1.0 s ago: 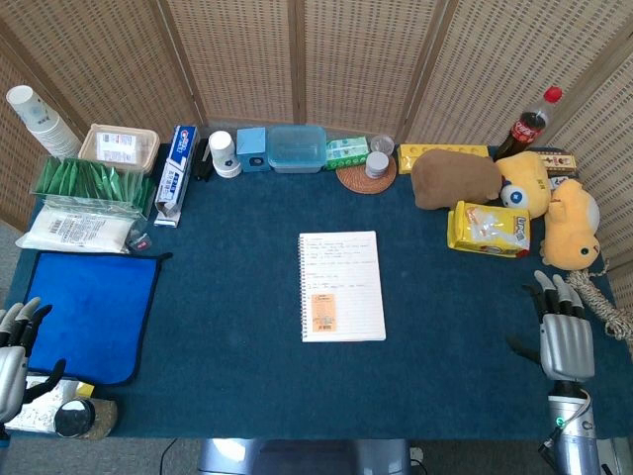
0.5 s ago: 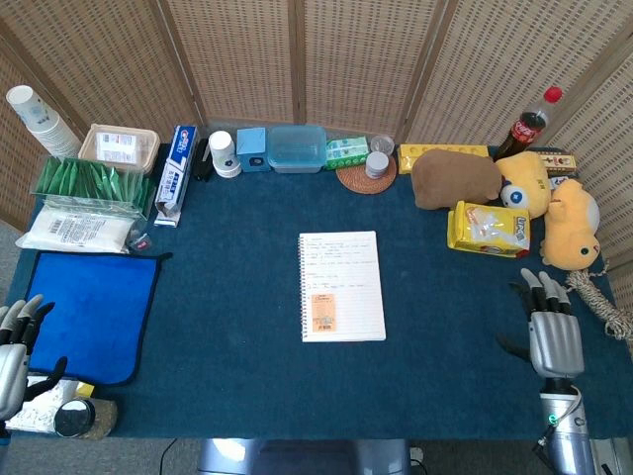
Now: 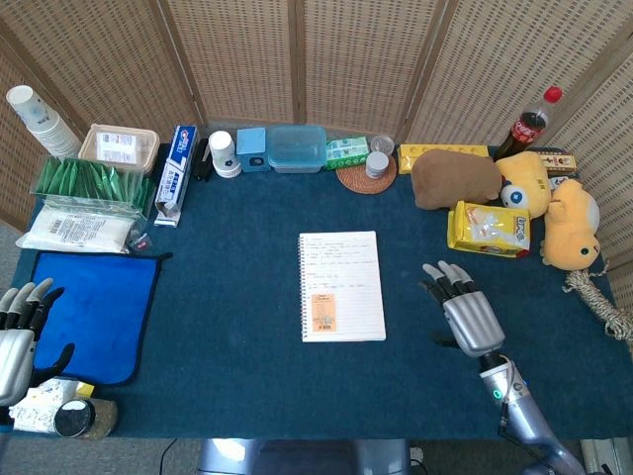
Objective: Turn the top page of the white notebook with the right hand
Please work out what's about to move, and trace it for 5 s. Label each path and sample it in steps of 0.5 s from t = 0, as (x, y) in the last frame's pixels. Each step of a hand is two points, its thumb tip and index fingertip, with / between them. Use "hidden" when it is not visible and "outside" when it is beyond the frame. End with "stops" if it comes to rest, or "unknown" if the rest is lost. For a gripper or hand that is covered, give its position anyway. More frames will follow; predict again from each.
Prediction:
white spiral notebook: (341, 286) (341, 286) (341, 286) (341, 286) (340, 286) (333, 283) (323, 276) (315, 271) (311, 268) (310, 265) (304, 264)
left robot hand: (72, 344)/(64, 289) (76, 341)/(69, 286) (72, 343)/(64, 288) (70, 343)/(63, 289) (69, 346)/(61, 290) (69, 347)/(59, 292) (64, 350)/(54, 295) (61, 352)/(49, 298) (58, 357)/(45, 303) (55, 362)/(41, 308) (49, 367)/(34, 313)
right robot hand: (432, 335)/(419, 282) (407, 337)/(384, 291) (402, 333)/(374, 288) (400, 338)/(370, 290) (390, 336)/(363, 290) (378, 332)/(353, 285) (363, 320)/(343, 271) (341, 305)/(325, 250) (313, 287)/(297, 228) (285, 267)/(274, 208) (265, 267)/(254, 207)

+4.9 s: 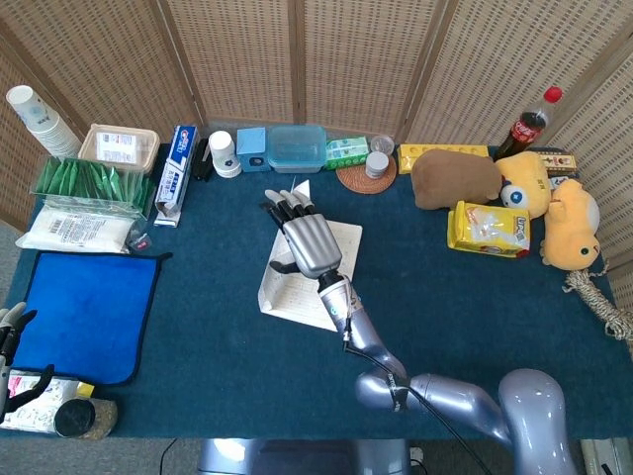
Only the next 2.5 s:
white spiral notebook: (308, 265) (292, 258) (276, 264) stops
left robot hand: (51, 365)/(37, 312) (40, 374)/(22, 320) (44, 372)/(31, 316) (58, 367)/(46, 312) (67, 363)/(57, 308) (65, 361)/(55, 307)
right robot hand: (271, 264)/(260, 205) (242, 277)/(228, 217) (268, 268)/(253, 208) (337, 279)/(320, 220) (411, 297)/(399, 237) (472, 323)/(470, 261)

